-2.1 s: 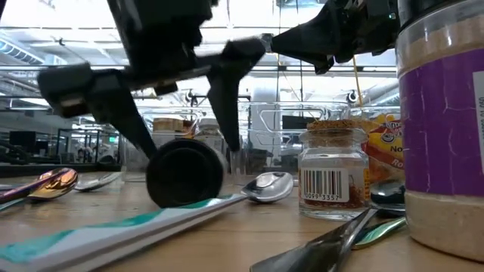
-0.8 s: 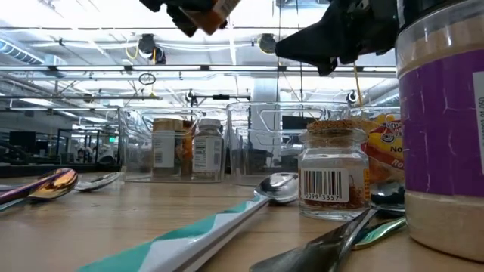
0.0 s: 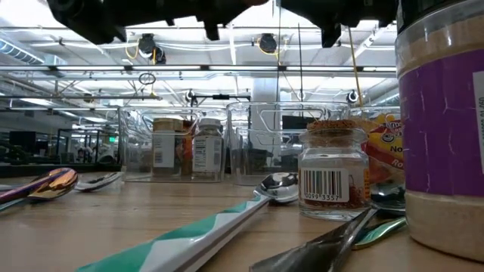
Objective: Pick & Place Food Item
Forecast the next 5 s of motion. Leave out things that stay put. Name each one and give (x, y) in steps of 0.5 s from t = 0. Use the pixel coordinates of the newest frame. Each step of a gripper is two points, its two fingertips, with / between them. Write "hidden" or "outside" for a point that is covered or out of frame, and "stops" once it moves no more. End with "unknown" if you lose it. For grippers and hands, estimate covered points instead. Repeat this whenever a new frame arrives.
orange spice bottle with black cap: (254, 1) (265, 2) (267, 5) (270, 8) (277, 11) (284, 14) (288, 18) (289, 23) (269, 25) (218, 22) (187, 57)
robot's left gripper: outside outside (280, 8)/outside (279, 13)/outside (280, 22)/(285, 6) (285, 72)/(292, 35) (261, 13)/outside (282, 23)/outside (288, 24)/(290, 1) (238, 3)/outside (177, 64)/(178, 59)
robot's right gripper: (282, 9)/(281, 14) (284, 8)/(282, 22) outside/(278, 3) outside/(268, 16) (258, 0)/(258, 14) (268, 7)/(266, 19) (280, 23)/(276, 36) (277, 40)/(274, 51) (278, 42)/(274, 54) (303, 36)/(293, 58) (332, 27)/(317, 53)

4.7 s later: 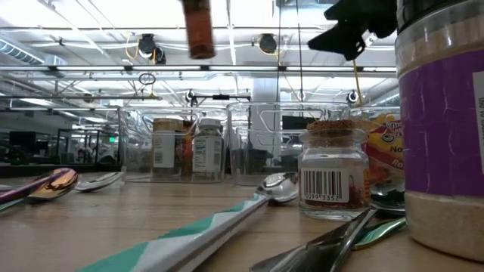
orange spice bottle with black cap: (198, 21) (180, 81) (164, 126) (159, 115) (155, 137) (157, 147) stops
robot's left gripper: (203, 16)/(206, 5) (175, 93)/(177, 89) (173, 118)/(175, 116) (162, 104)/(167, 98) (163, 124)/(168, 119) (163, 135)/(169, 132) (167, 116)/(174, 103) (173, 50)/(174, 20) (170, 2)/outside outside (167, 20)/outside
robot's right gripper: (322, 27)/(308, 53) (333, 27)/(318, 53) (334, 28)/(319, 54) (333, 28)/(319, 53) (332, 24)/(318, 50) (333, 26)/(318, 52) (333, 26)/(318, 52) outside/(349, 0) outside outside outside/(462, 175)

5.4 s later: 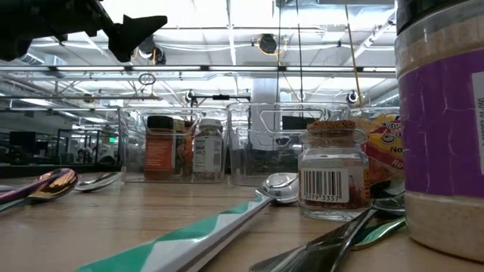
purple-label spice bottle: (456, 117) (460, 117) (463, 45) (315, 3) (287, 66) (278, 66) (276, 60) (274, 53) (261, 41) (213, 33) (200, 116)
robot's left gripper: (168, 16)/outside (168, 18)/outside (168, 19)/outside (175, 53)/(172, 5) (239, 49)/outside (271, 29)/outside (269, 51)/(284, 25) (276, 49)/(285, 29) (266, 11)/outside (212, 18)/(220, 7) (202, 100)/(212, 97)
robot's right gripper: outside/(410, 167) outside/(400, 208) outside/(441, 157) outside/(296, 8) (285, 97)/(277, 106) (272, 97)/(267, 102) (275, 94)/(268, 99) (273, 89)/(266, 96) (270, 72)/(262, 86) (312, 14)/(292, 46) outside

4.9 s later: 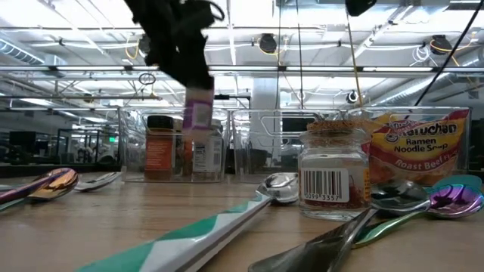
purple-label spice bottle: (199, 110) (206, 138) (206, 142) (207, 146) stops
robot's left gripper: (200, 90)/(211, 88) (205, 118)/(216, 115) (205, 122)/(217, 118) (205, 130)/(218, 126) (205, 131)/(219, 126) (214, 119)/(227, 113) (205, 125)/(217, 121) (205, 121)/(215, 121) (204, 122)/(218, 120) (214, 83)/(227, 62) (258, 9)/outside

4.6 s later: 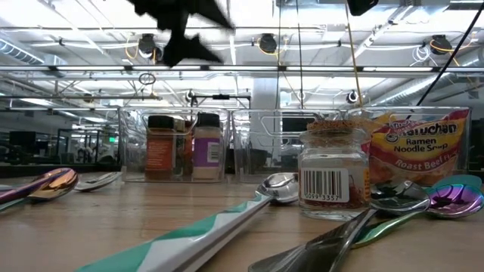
glass jar with cork lid: (334, 170) (334, 170) (334, 170) (334, 170) (330, 170) (317, 170) (313, 171) (307, 138) (308, 83) (282, 61) (281, 63)
dark steel spoon: (349, 229) (349, 229) (349, 229) (349, 229) (363, 225) (420, 209) (416, 207) (407, 206) stops
iridescent purple-green spoon: (416, 215) (416, 215) (416, 215) (416, 215) (422, 217) (447, 226) stops
robot's left gripper: (225, 64)/(236, 34) (262, 1)/outside outside outside outside outside outside outside outside (268, 36)/outside (277, 57)/(289, 21)
robot's right gripper: outside outside (352, 49)/(303, 75) (417, 129)/(366, 148) (476, 220)/(394, 210) (360, 181)/(333, 184) (344, 213)/(312, 206) (304, 207)/(297, 201) (302, 117)/(296, 128) (282, 81)/(280, 96) (281, 83)/(275, 95)

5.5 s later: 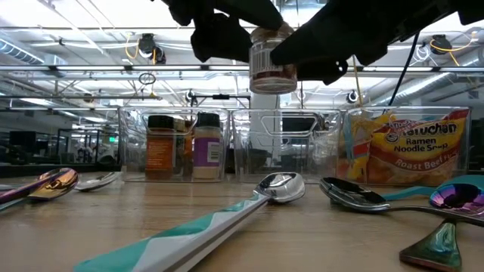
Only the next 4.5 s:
orange spice bottle with black cap: (160, 148) (160, 148) (160, 148) (160, 148) (160, 148) (164, 148) (170, 148) (173, 147) (175, 144) (183, 143)
glass jar with cork lid: (273, 58) (270, 55) (236, 19) (191, 81) (186, 127) (192, 135) (183, 148) (171, 156) (172, 154) (179, 150)
robot's left gripper: (272, 60)/(281, 25) (277, 52)/(283, 33) (229, 3)/outside (192, 90)/(199, 84) (187, 125)/(194, 118) (190, 137)/(197, 131) (186, 147)/(191, 143) (176, 154)/(186, 150) (183, 146)/(197, 135) (188, 139)/(199, 131)
robot's right gripper: (272, 76)/(268, 89) (269, 70)/(266, 85) (305, 29)/(288, 60) outside/(309, 25) outside/(309, 26) stops

